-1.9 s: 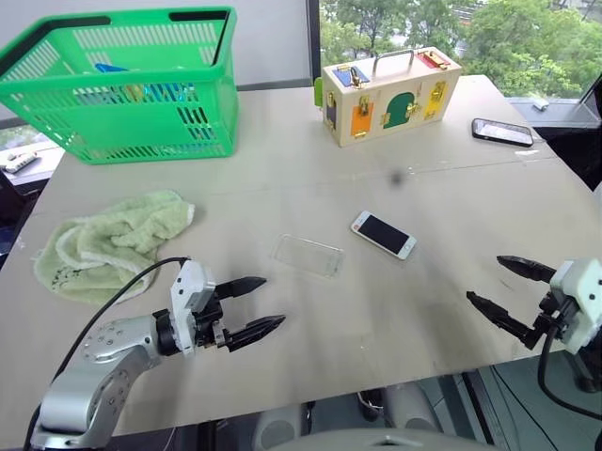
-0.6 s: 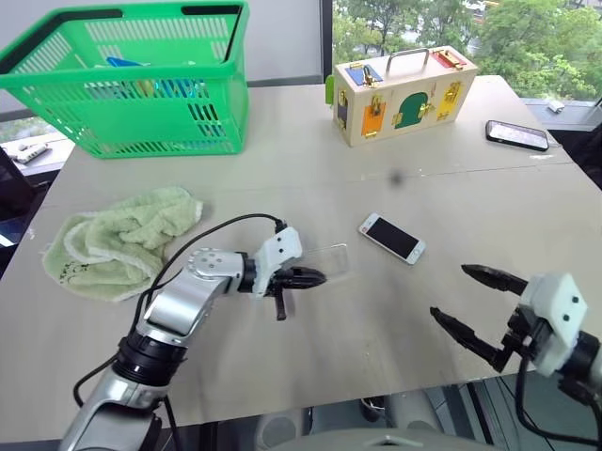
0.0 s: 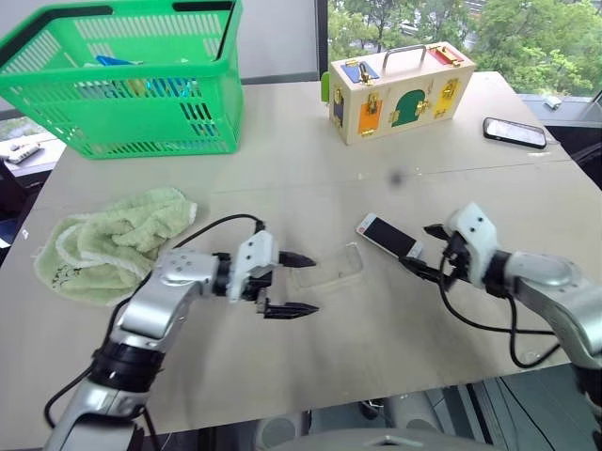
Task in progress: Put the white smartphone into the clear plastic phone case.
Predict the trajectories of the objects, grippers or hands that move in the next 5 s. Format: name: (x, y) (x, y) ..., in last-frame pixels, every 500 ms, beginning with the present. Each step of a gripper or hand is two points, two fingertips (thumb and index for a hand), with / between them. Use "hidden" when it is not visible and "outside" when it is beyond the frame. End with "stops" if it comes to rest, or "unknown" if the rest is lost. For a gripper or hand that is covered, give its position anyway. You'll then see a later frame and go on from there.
white smartphone: (389, 237) (391, 238) (389, 242) (364, 252) (357, 253) (357, 253) (353, 254) (350, 256) (347, 257) (346, 253) (343, 255)
left gripper: (316, 263)/(319, 308) (297, 253)/(306, 301) (279, 260)/(296, 305) (265, 277)/(282, 321) (261, 283)/(278, 327) (261, 285)/(277, 329) (259, 289)/(277, 333) (257, 293)/(276, 337) stops
right gripper: (423, 228)/(399, 258) (404, 231)/(385, 256) (398, 235)/(384, 259) (375, 242)/(370, 263) (365, 239)/(362, 267) (361, 236)/(357, 272) (359, 236)/(359, 272) (356, 236)/(361, 272) (354, 236)/(362, 272) (351, 235)/(360, 272) (337, 236)/(346, 275)

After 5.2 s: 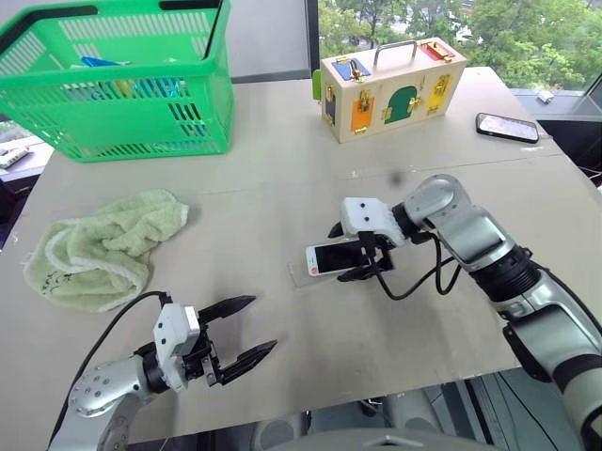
black smartphone: (507, 128) (507, 128) (515, 126) (528, 123) hidden hidden hidden hidden hidden hidden hidden
left gripper: (256, 297)/(277, 341) (254, 300)/(277, 342) (258, 297)/(279, 340) (261, 297)/(282, 341) (260, 300)/(282, 342) (260, 301)/(282, 343) (260, 299)/(282, 342) (262, 294)/(283, 339) (258, 290)/(281, 333) (249, 287)/(272, 327) (245, 292)/(267, 332)
right gripper: (328, 237)/(337, 278) (319, 223)/(319, 226) (321, 235)/(321, 239) (319, 240)/(319, 244) (319, 239)/(319, 242) (342, 262)/(342, 267) (370, 287)/(372, 292) (367, 272)/(368, 277) (362, 266)/(363, 270) (340, 261)/(342, 265) (316, 256)/(318, 261)
human hand: outside (567, 152)/(558, 141) (549, 133)/(517, 105) (548, 135)/(518, 109) outside outside outside outside outside outside outside

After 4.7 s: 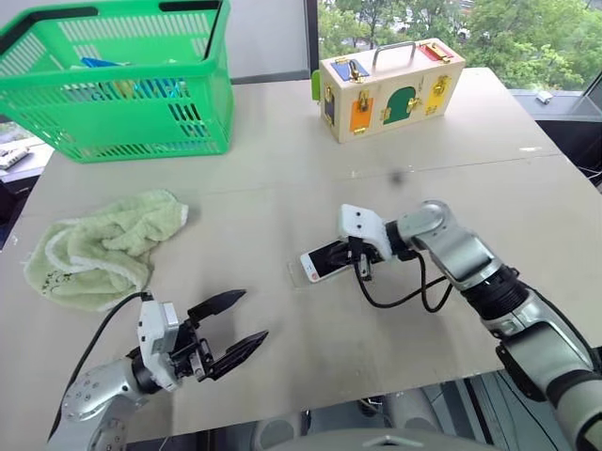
left gripper: (246, 290)/(268, 331) (244, 293)/(267, 334) (244, 292)/(267, 333) (247, 288)/(270, 329) (246, 295)/(269, 335) (247, 294)/(270, 334) (247, 293)/(271, 333) (247, 290)/(272, 330) (247, 288)/(272, 327) (250, 284)/(274, 322) (253, 280)/(276, 319)
right gripper: (327, 256)/(328, 260) (309, 256)/(310, 261) (311, 247)/(312, 254) (340, 288)/(341, 293) (335, 279)/(337, 283) (322, 273)/(324, 278) (315, 271)/(317, 275) (313, 268)/(315, 272) (312, 265)/(314, 269) (315, 260)/(317, 265) (309, 261)/(311, 265)

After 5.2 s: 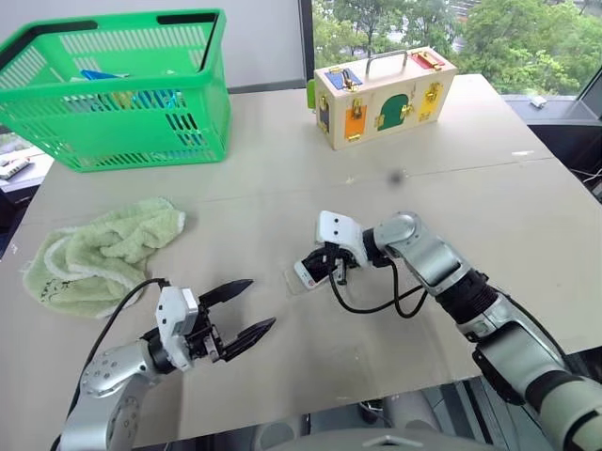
white smartphone: (328, 262) (330, 259) (322, 266) (321, 270) (341, 264) (360, 259) (362, 260) (361, 259) (363, 261) stops
clear plastic phone case: (319, 269) (320, 268) (318, 271) (321, 271) (341, 266) (360, 261) (362, 262) (361, 261) (363, 262) stops
left gripper: (253, 280)/(276, 319) (270, 297)/(272, 300) (278, 290)/(279, 294) (286, 285)/(287, 289) (304, 277)/(305, 281) (323, 269)/(323, 272) (325, 263)/(326, 266) (347, 263)/(348, 267) (346, 266)/(347, 270) stops
right gripper: (302, 263)/(304, 267) (350, 226)/(351, 230) (351, 246)/(351, 250) (355, 259)/(356, 263) (375, 258)/(376, 262) (395, 257)/(396, 261) (394, 252)/(395, 256) (382, 245)/(383, 249) (382, 249)/(383, 253) (375, 252)/(376, 256) (382, 256)/(383, 260)

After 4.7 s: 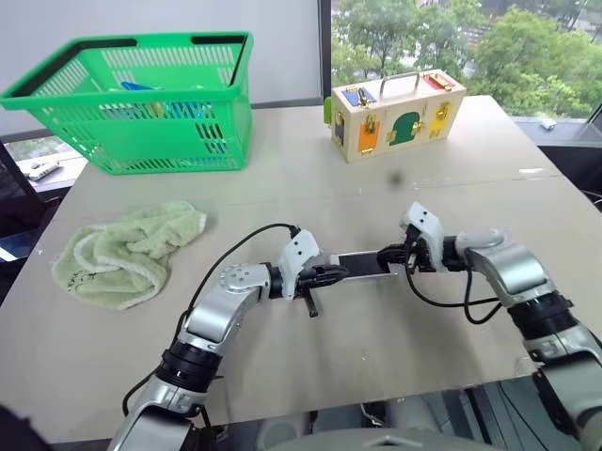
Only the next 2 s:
left gripper: (348, 270)/(348, 273) (350, 269)/(350, 273) (349, 271)/(349, 274) (348, 272)/(348, 276) (329, 235)/(344, 248)
right gripper: (377, 254)/(378, 257) (385, 258)/(386, 262) (388, 264)/(389, 267) (374, 267)/(375, 271) (393, 239)/(380, 258)

